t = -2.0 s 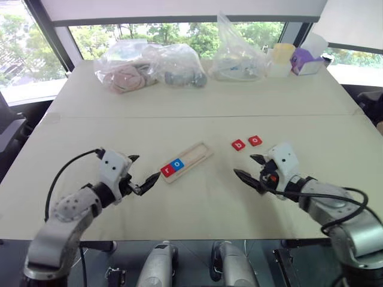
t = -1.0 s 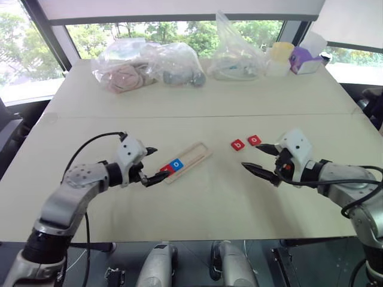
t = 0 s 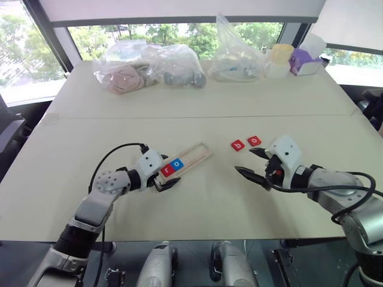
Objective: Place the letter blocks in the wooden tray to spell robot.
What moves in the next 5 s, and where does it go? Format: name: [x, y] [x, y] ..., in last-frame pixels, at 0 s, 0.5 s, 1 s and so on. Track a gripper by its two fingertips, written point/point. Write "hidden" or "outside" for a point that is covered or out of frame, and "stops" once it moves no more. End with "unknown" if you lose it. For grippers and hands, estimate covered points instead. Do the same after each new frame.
wooden tray: [187, 162] [192, 171] [198, 179] [202, 184] [202, 185] [202, 185] [202, 186] stops
red letter r block: [168, 171] [171, 176] [175, 182] [178, 185] [180, 185] [179, 185] stops
blue letter o block: [177, 164] [182, 172] [187, 179] [190, 184] [191, 184] [191, 184] [191, 184] [191, 184] stops
red letter b block: [238, 145] [240, 145] [241, 146] [242, 146] [242, 146] [242, 146] [242, 146] [241, 146] [239, 146] [260, 156] [267, 182]
left gripper: [169, 157]/[181, 178] [175, 165]/[184, 185] [181, 173]/[186, 193] [186, 178]/[189, 198] [186, 171]/[189, 199] [186, 173]/[188, 202] [174, 167]/[179, 198] [166, 166]/[174, 197] [165, 166]/[174, 197] [169, 170]/[175, 202] [171, 167]/[176, 198]
right gripper: [248, 149]/[235, 166] [249, 149]/[235, 166] [249, 149]/[235, 165] [250, 148]/[234, 164] [250, 149]/[234, 165] [247, 146]/[231, 164] [242, 141]/[227, 154] [241, 139]/[227, 146] [238, 143]/[227, 149] [262, 149]/[252, 155] [266, 178]/[258, 181]

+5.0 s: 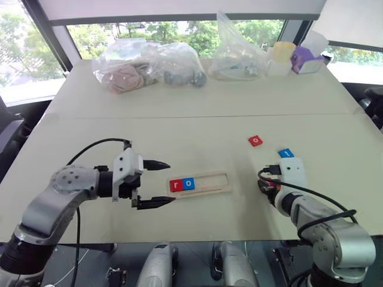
red letter b block: [267, 182] [260, 181] [257, 180] [256, 180] [257, 180] [237, 180] [217, 180] [200, 179] stops
left gripper: [171, 167]/[176, 198] [173, 161]/[179, 194] [177, 160]/[183, 192] [177, 160]/[183, 192] [175, 164]/[181, 195] [172, 167]/[178, 198] [169, 169]/[174, 201] [166, 172]/[172, 203] [167, 171]/[173, 202] [168, 171]/[174, 202] [171, 170]/[177, 201]
right gripper: [266, 178]/[258, 181] [262, 173]/[253, 181] [264, 166]/[253, 185] [260, 167]/[254, 192] [254, 164]/[253, 190] [234, 167]/[234, 189] [214, 170]/[215, 187] [198, 172]/[199, 186] [197, 173]/[198, 187] [194, 163]/[198, 189] [195, 142]/[192, 168]

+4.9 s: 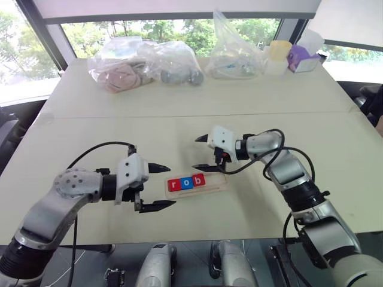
red letter o block: hidden [253, 139] [252, 139] [251, 139] [251, 139] [253, 151] [253, 174] stops
left gripper: [171, 170]/[177, 202] [171, 170]/[177, 201] [171, 169]/[177, 200] [172, 170]/[178, 201] [173, 170]/[179, 201] [173, 169]/[178, 201] [174, 155]/[179, 187] [173, 150]/[180, 183] [174, 148]/[181, 180] [175, 145]/[184, 177] [176, 145]/[186, 176]
right gripper: [194, 141]/[191, 166] [195, 149]/[193, 175] [201, 143]/[197, 167] [240, 128]/[230, 142] [252, 130]/[242, 138] [254, 145]/[246, 151] [253, 168]/[245, 174] [251, 169]/[242, 176] [252, 168]/[241, 183] [258, 171]/[250, 196] [260, 166]/[256, 190]

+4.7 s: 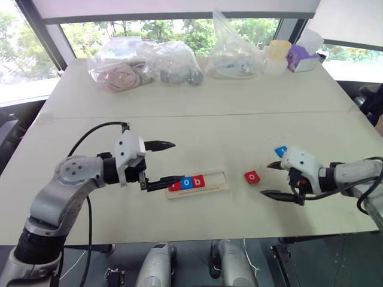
red letter o block: [252, 177] [251, 177] [251, 176] [227, 167] [209, 181] stops
left gripper: [176, 145]/[185, 176] [177, 145]/[186, 175] [177, 144]/[187, 175] [177, 145]/[186, 176] [177, 149]/[184, 182] [176, 152]/[184, 185] stops
right gripper: [266, 166]/[260, 192] [256, 166]/[254, 188] [246, 165]/[249, 184] [226, 160]/[227, 174] [208, 173]/[211, 188] [207, 171]/[209, 185] [207, 172]/[210, 185] [207, 170]/[210, 187] [206, 167]/[211, 191] [205, 163]/[209, 188] [205, 158]/[208, 185]

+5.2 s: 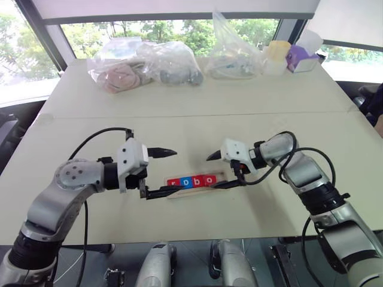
blue letter t block: hidden hidden hidden hidden [280, 153] [269, 163] [259, 172] [255, 177] [255, 177] [254, 178] [239, 177]
right gripper: [206, 160]/[209, 187] [208, 158]/[212, 185] [226, 148]/[223, 173] [259, 138]/[248, 154] [277, 142]/[267, 153] [267, 154]/[258, 163] [257, 165]/[249, 174] [252, 167]/[241, 181] [251, 165]/[248, 185] [250, 164]/[253, 189] [237, 167]/[239, 186]

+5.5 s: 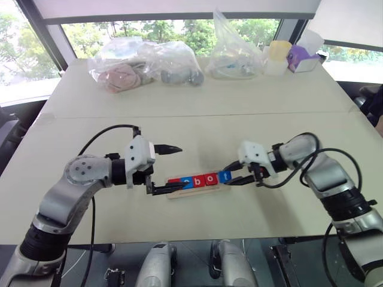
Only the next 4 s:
right gripper: [223, 170]/[226, 184] [221, 171]/[223, 185] [219, 169]/[221, 183] [217, 162]/[219, 179] [214, 151]/[216, 173] [214, 142]/[215, 167] [217, 142]/[216, 167] [215, 143]/[215, 168] [233, 145]/[230, 171]

